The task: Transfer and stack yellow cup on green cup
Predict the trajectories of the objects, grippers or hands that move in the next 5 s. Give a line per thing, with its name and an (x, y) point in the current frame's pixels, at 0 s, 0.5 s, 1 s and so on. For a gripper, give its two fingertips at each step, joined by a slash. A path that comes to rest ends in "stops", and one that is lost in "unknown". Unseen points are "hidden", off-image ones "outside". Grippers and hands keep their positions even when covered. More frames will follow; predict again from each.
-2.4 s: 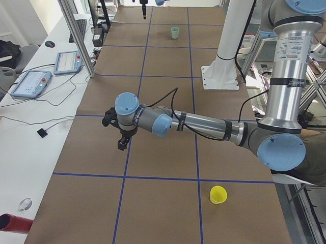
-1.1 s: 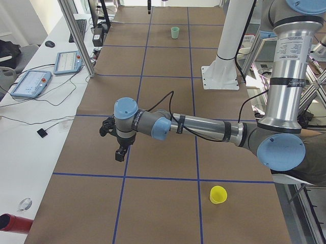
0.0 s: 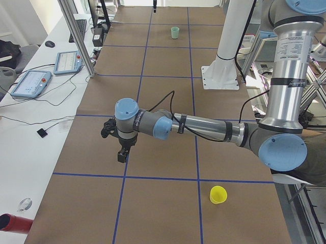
robot's left gripper: (125, 161)/(133, 146) (132, 166)/(140, 150) (149, 171)/(154, 154) (167, 173)/(163, 155) (172, 172)/(162, 159) (179, 180)/(166, 171) (195, 187)/(178, 186) (207, 177)/(190, 182) (215, 182)/(199, 189) (221, 184)/(206, 192) (224, 190)/(209, 198)
robot's right gripper: (155, 15)/(155, 11) (156, 15)/(156, 11) (155, 16)/(155, 12) (156, 17)/(155, 13) (157, 20)/(157, 16) (159, 22)/(158, 18) (161, 26)/(159, 23) (161, 29)/(160, 26) stops

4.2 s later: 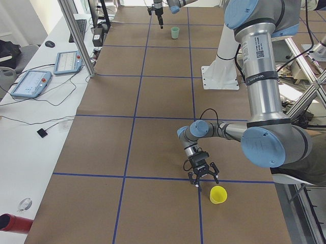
yellow cup: (218, 195) (218, 196) (218, 197) (216, 198) (211, 200) (202, 200) (161, 176) (134, 148) (125, 117) (116, 86) (132, 72)
robot's left gripper: (217, 184)/(202, 191) (223, 185)/(208, 193) (225, 195)/(210, 203) (226, 202)/(214, 208) (227, 206)/(215, 211) (213, 209)/(199, 211) (169, 187)/(157, 184) (123, 163)/(117, 156) (107, 129)/(106, 123) (115, 94)/(118, 88) (131, 77)/(137, 72)
robot's right gripper: (162, 31)/(160, 27) (162, 31)/(160, 27) (162, 31)/(161, 28) (163, 31)/(161, 28) (163, 31)/(161, 28) (162, 31)/(160, 27) (162, 31)/(160, 27) (161, 32)/(159, 28) (156, 32)/(154, 29) (146, 32)/(145, 29) (144, 36)/(143, 33)

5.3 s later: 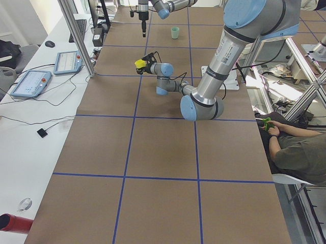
yellow cup: (141, 64) (146, 61) (152, 58) (157, 57) (159, 55) (160, 55) (160, 54) (161, 53) (161, 52) (159, 47) (154, 40)
robot's left gripper: (137, 70)/(143, 66) (143, 64)/(149, 60) (149, 63)/(156, 59) (154, 62)/(161, 58) (156, 60)/(163, 56) (156, 58)/(163, 55) (156, 58)/(163, 54) (157, 57)/(163, 53) (157, 55)/(165, 50) stops
robot's right gripper: (144, 39)/(144, 36) (145, 44)/(146, 41) (149, 47)/(149, 45) (154, 51)/(154, 49) (158, 53)/(157, 51) (159, 54)/(158, 51) (161, 54)/(160, 52) (162, 54)/(161, 53) (162, 53)/(162, 53) (160, 50)/(160, 49) (154, 40)/(154, 40)

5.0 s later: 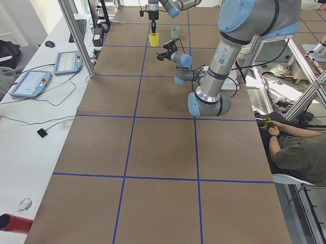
yellow cup: (154, 40) (161, 30) (167, 21) (170, 22) (172, 23) (173, 25) (175, 26) (175, 29) stops
robot's left gripper: (157, 54)/(166, 48) (154, 55)/(163, 49) (145, 59)/(153, 53) (143, 60)/(151, 54) (143, 60)/(151, 55) (144, 60)/(152, 55) (144, 60)/(152, 55) (144, 61)/(152, 55) (131, 77)/(138, 71) (109, 96)/(115, 90) (101, 116)/(107, 109)
robot's right gripper: (154, 39)/(154, 39) (157, 27)/(157, 26) (168, 21)/(168, 21) (171, 22)/(171, 22) (174, 24)/(174, 24) (175, 25)/(175, 24) (176, 25)/(176, 24) (175, 26)/(176, 25) (170, 26)/(172, 22) (162, 25)/(165, 21) (157, 23)/(159, 19)

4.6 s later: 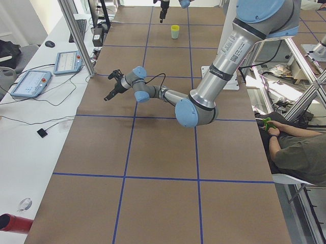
robot's left gripper: (105, 100)/(111, 94) (101, 119)/(106, 112) (99, 124)/(103, 111) (105, 141)/(110, 125) (107, 163)/(114, 147) (121, 163)/(126, 147) (122, 163)/(128, 147) (124, 160)/(130, 144) (128, 157)/(134, 141) (133, 159)/(138, 143) (136, 156)/(142, 140)
robot's right gripper: (161, 25)/(163, 21) (156, 21)/(158, 17) (155, 16)/(157, 12) (153, 11)/(155, 7) (152, 7)/(154, 4) (153, 7)/(154, 4) stops

